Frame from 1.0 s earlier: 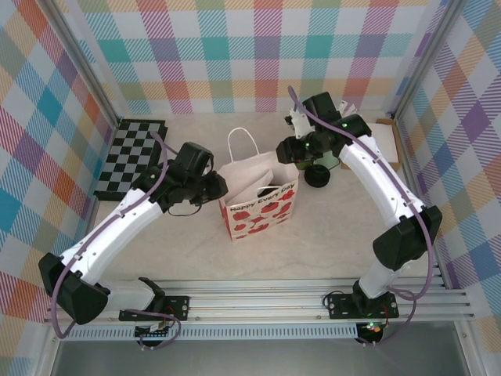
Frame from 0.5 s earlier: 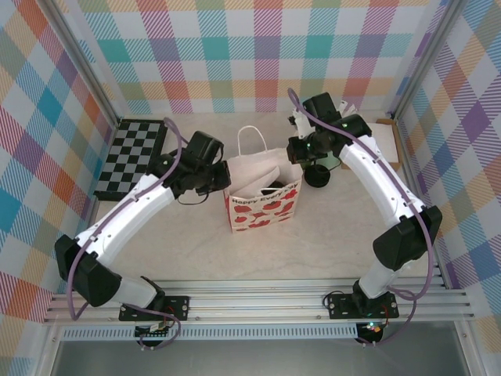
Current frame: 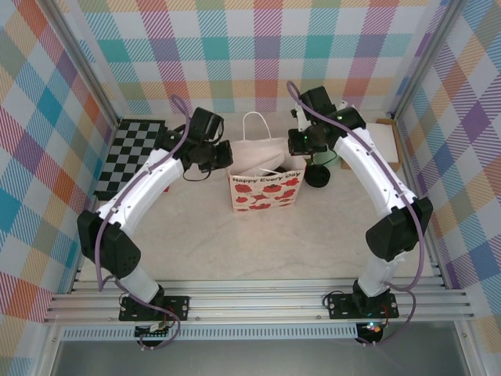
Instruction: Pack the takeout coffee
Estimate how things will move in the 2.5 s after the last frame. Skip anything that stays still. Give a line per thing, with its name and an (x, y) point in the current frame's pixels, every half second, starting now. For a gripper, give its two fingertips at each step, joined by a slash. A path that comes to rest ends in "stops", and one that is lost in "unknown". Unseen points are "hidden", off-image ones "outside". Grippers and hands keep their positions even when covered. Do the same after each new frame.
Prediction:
robot's left gripper: (227, 160)/(228, 160) (216, 149)/(229, 146) (152, 157)/(183, 149) (129, 213)/(157, 200) (151, 199)/(178, 193) (160, 190)/(185, 188)
robot's right gripper: (292, 148)/(295, 148) (293, 145)/(308, 145) (327, 151)/(359, 154) (356, 198)/(384, 209) (338, 187)/(362, 192) (327, 185)/(351, 185)

